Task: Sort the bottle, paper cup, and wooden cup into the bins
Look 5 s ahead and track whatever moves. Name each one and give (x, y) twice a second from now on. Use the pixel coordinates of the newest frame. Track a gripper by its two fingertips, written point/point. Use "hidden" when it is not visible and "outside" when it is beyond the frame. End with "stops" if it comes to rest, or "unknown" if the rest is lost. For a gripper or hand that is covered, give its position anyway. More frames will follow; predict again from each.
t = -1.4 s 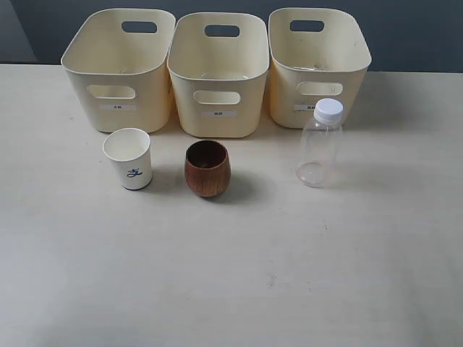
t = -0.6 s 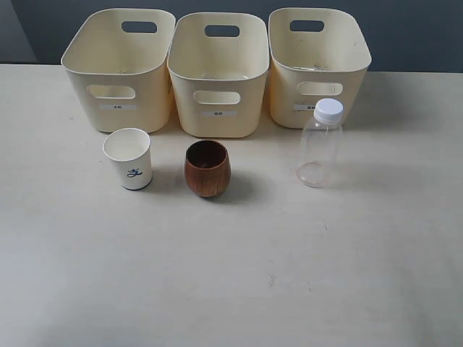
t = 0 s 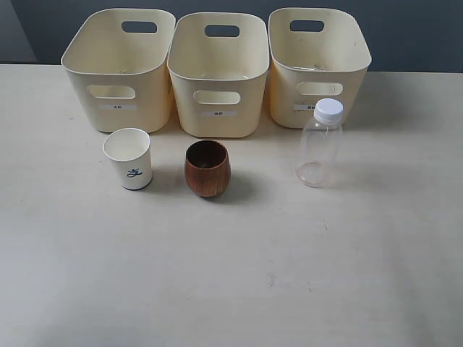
black robot gripper: outside outside outside outside outside outside outside (443, 189)/(459, 174) (436, 178)/(451, 162) (387, 141)/(396, 126) (348, 116)/(350, 101)

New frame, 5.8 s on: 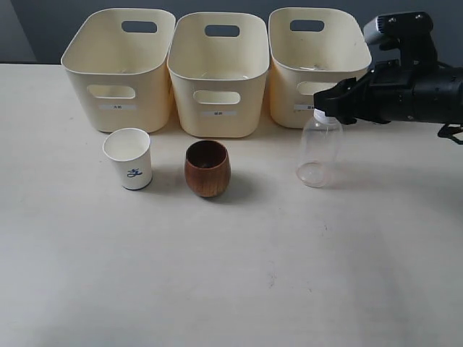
clear plastic bottle with white cap: (320, 143) (317, 143) (314, 142) (319, 91) (325, 47) (332, 36) (326, 58) (319, 64) (316, 72) (313, 81) hidden
black robot gripper: (318, 108)/(315, 96) (316, 112)/(314, 100) (311, 119)/(311, 108) (320, 64)/(319, 51) (327, 18)/(326, 6) (328, 10)/(326, 2) (335, 17)/(324, 6) (331, 22)/(311, 7) (301, 32)/(278, 17) (247, 67)/(232, 53) (201, 115)/(200, 95)

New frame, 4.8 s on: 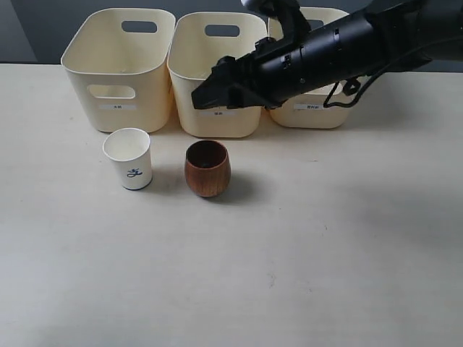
brown wooden cup: (208, 168) (208, 168) (208, 168) (208, 168) (204, 170) (169, 146) (104, 67) (125, 8) (130, 51) (144, 70) (150, 74)
black robot gripper: (197, 106)/(194, 94) (207, 129)/(209, 97) (231, 148)/(210, 134) (239, 162)/(208, 153) (227, 168)/(206, 154) (191, 146)/(174, 128) (126, 91)/(102, 66) outside (132, 42)/(106, 26) (107, 41)/(83, 27) (120, 81)/(94, 65)

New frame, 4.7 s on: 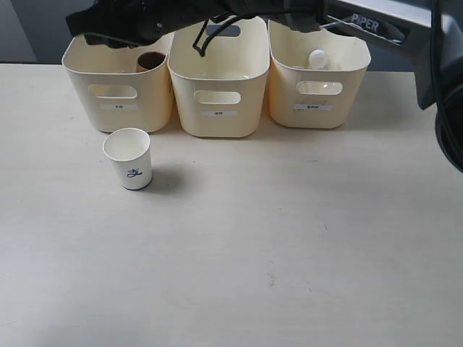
white paper cup with blue logo: (129, 158) (129, 158) (129, 158) (129, 158) (127, 158) (125, 158) (124, 158) (125, 150) (132, 127) (167, 16) (201, 16)
black robot gripper: (93, 41)/(71, 27) (139, 107)/(110, 91) (163, 136)/(132, 137) (163, 133)/(130, 136) (159, 134)/(126, 136) (156, 137)/(122, 140) (155, 144)/(122, 147) (154, 141)/(130, 141) (150, 112)/(141, 108) outside (219, 9)/(211, 7)

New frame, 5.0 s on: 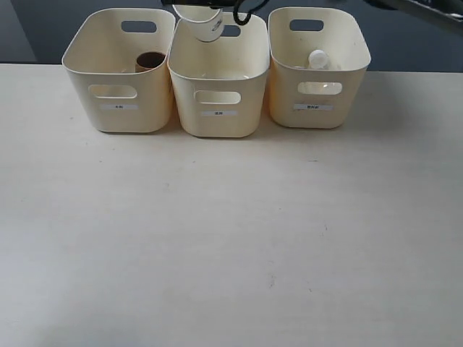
white paper cup with blue logo: (201, 16) (213, 77) (218, 102) stops
black robot gripper: (219, 9)/(211, 7) (216, 37)/(190, 29) (222, 50)/(190, 40) (256, 30)/(223, 20) (317, 27)/(282, 13) (386, 46)/(348, 25) (438, 110)/(404, 82) (453, 219)/(429, 188) (423, 240)/(399, 210) (409, 265)/(387, 232) (429, 257)/(410, 222)

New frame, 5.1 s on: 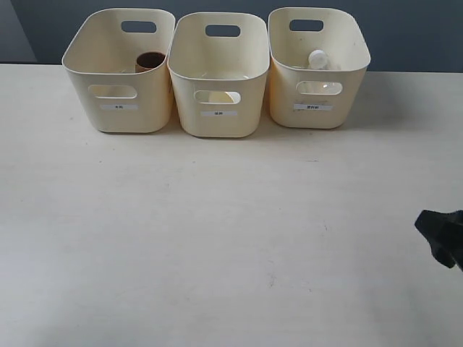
black robot gripper: (437, 257)/(418, 221) outside outside outside (425, 249)/(434, 234) (421, 251)/(429, 236) outside outside outside outside outside

